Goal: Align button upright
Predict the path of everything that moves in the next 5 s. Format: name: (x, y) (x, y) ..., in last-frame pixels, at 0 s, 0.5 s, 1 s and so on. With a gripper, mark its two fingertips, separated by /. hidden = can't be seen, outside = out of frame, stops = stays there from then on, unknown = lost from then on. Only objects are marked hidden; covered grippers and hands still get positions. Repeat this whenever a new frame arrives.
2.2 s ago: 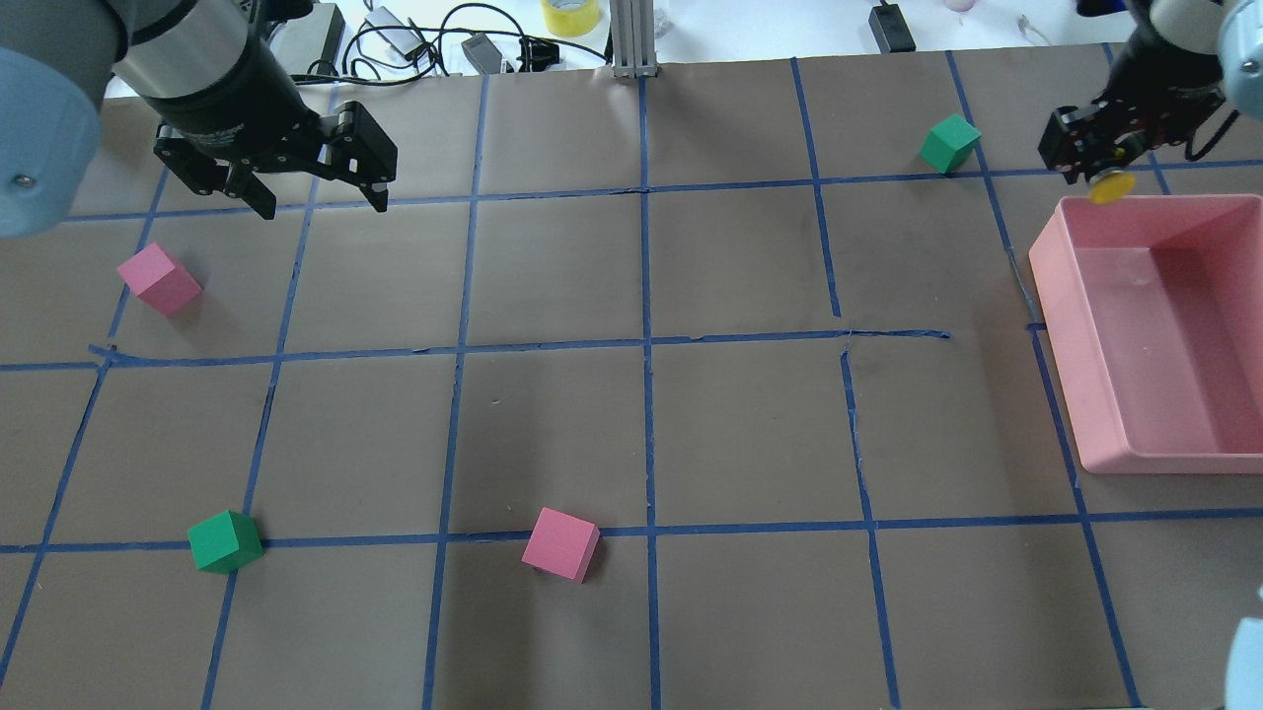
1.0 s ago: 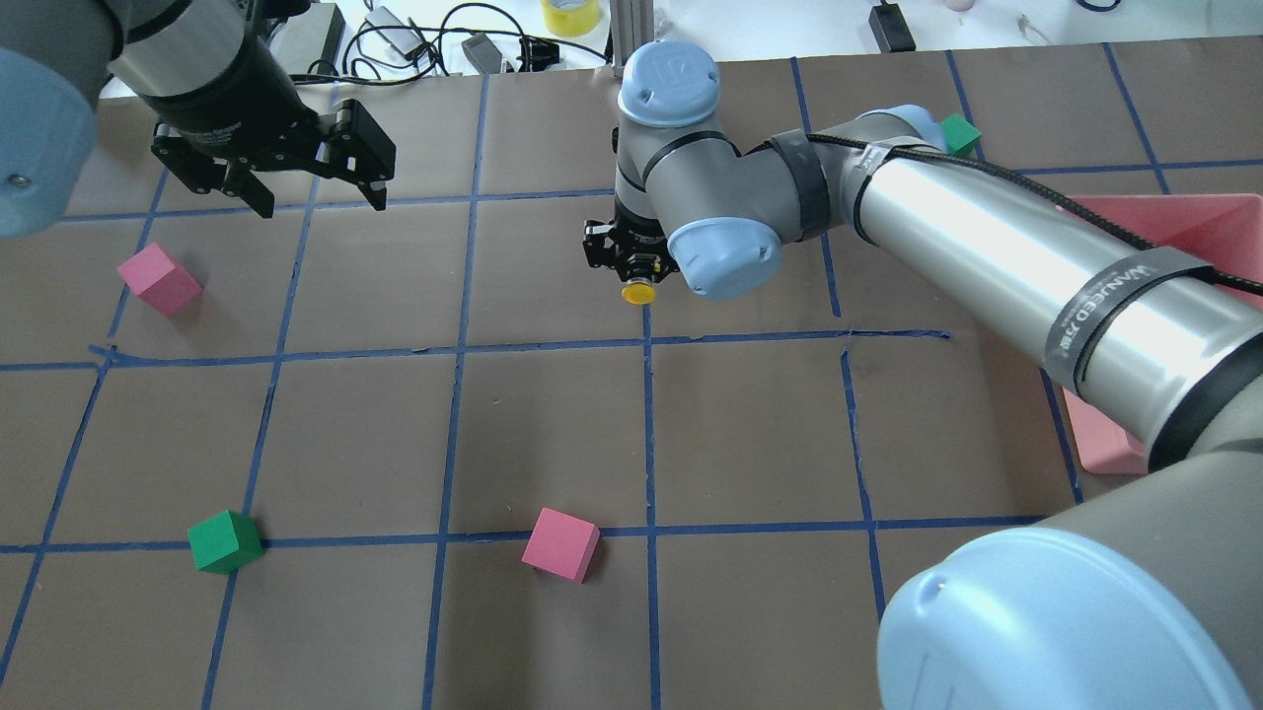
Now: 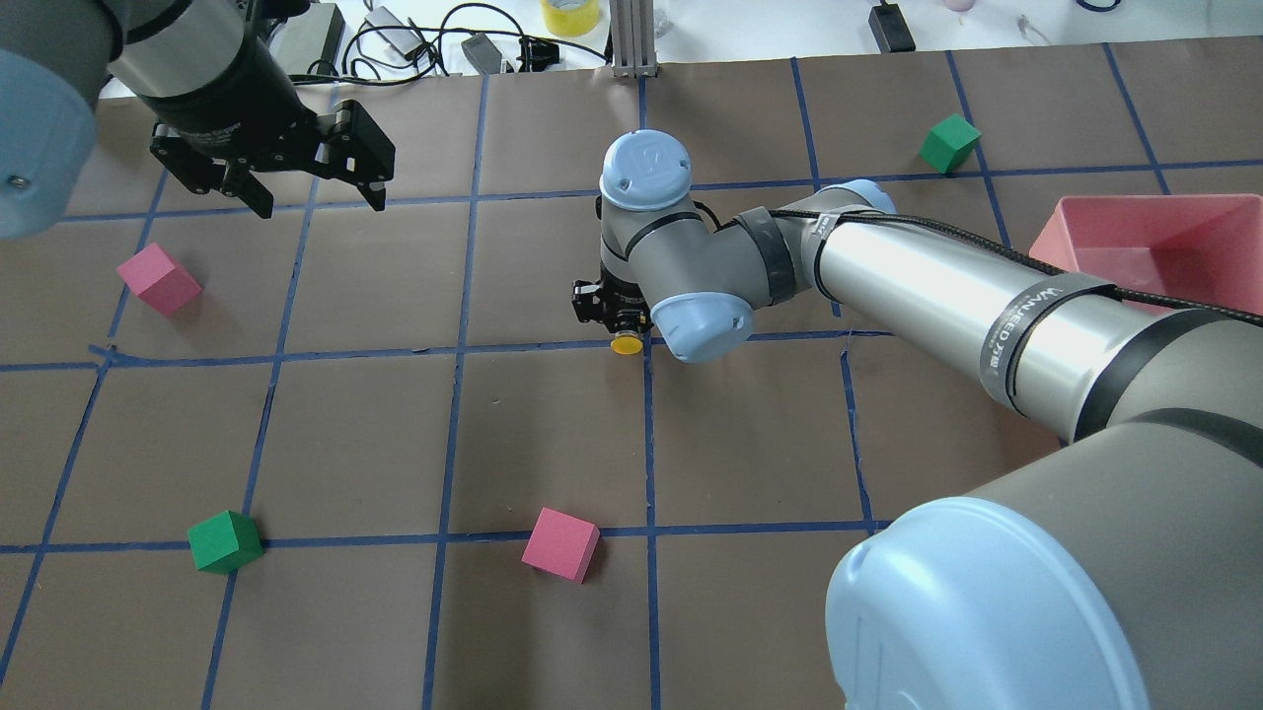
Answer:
robot's left gripper: (275, 209)/(378, 202) (275, 210)/(379, 202) (279, 216)/(382, 209) (328, 258)/(427, 252) (478, 316)/(563, 306) (542, 345)/(618, 336) (566, 355)/(635, 353) (577, 348)/(642, 348) (590, 348)/(650, 349) (594, 346)/(651, 347) (607, 341)/(642, 341)
robot's right gripper: (614, 328)/(644, 329) (606, 327)/(656, 328) (634, 281)/(708, 280) (765, 257)/(856, 256) (837, 256)/(939, 256) (860, 263)/(963, 260) (867, 261)/(971, 257) (861, 250)/(966, 247) stops

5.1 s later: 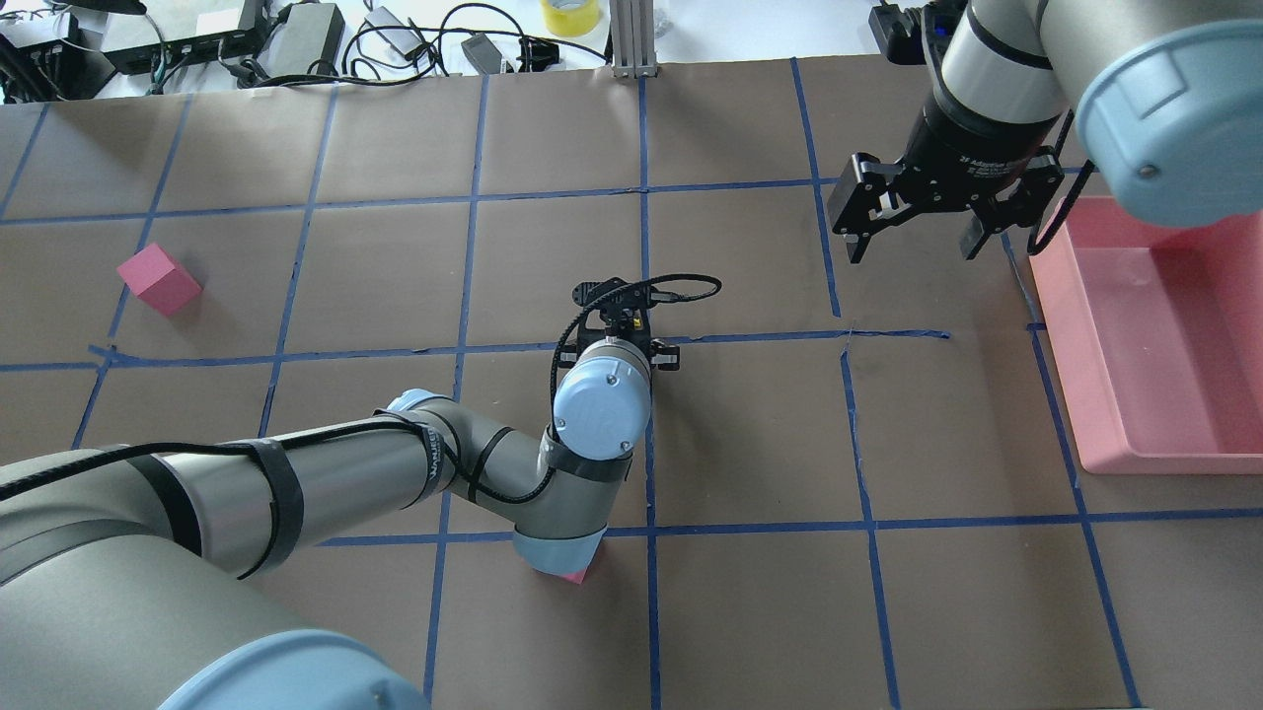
yellow-capped push button: hidden hidden hidden (612, 272) (633, 274) (645, 305) (638, 325) stops
robot's left gripper: (609, 340)/(641, 340) (607, 308)/(637, 308) (588, 263)/(620, 258) (606, 288)/(630, 266) (637, 282)/(650, 253) (650, 316)/(661, 288) (638, 331)/(649, 305) (633, 327)/(647, 292) (594, 299)/(626, 234) (486, 253)/(549, 208) (400, 220)/(484, 211)

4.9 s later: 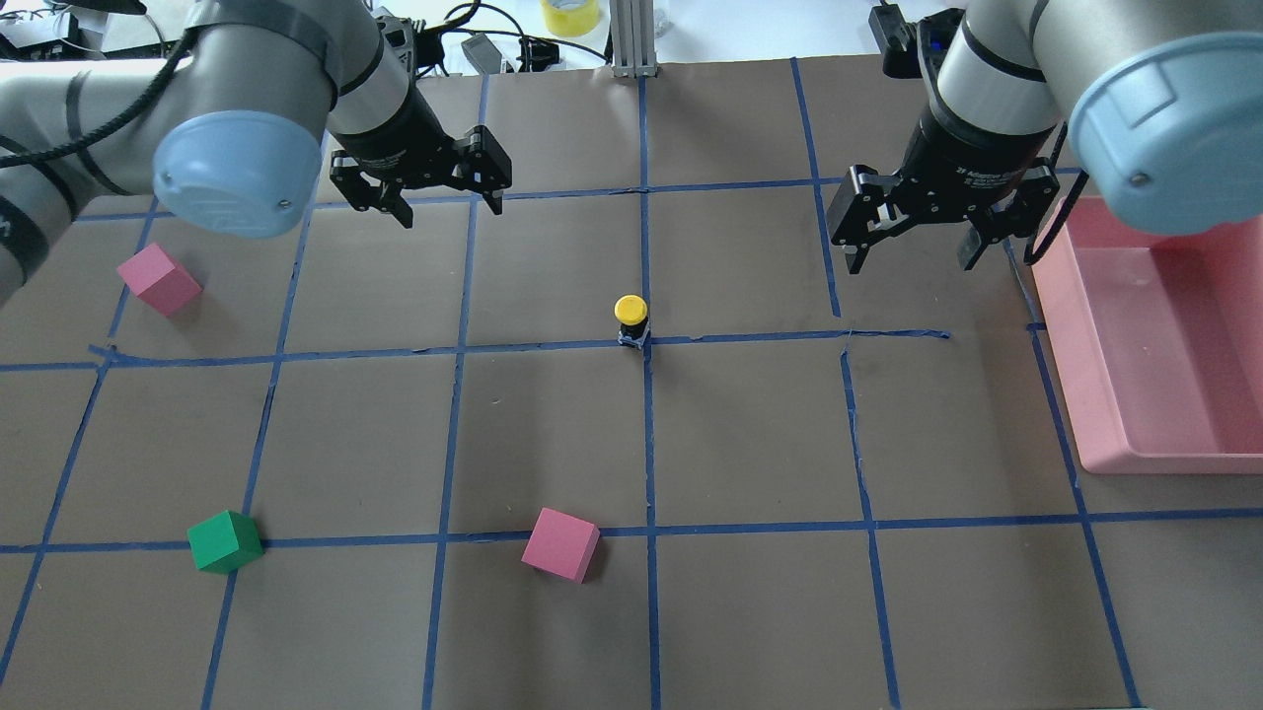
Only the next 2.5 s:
robot's left gripper: (412, 220)/(494, 207) (346, 213)/(441, 211) (323, 262)/(423, 261) (318, 277)/(419, 276) stops

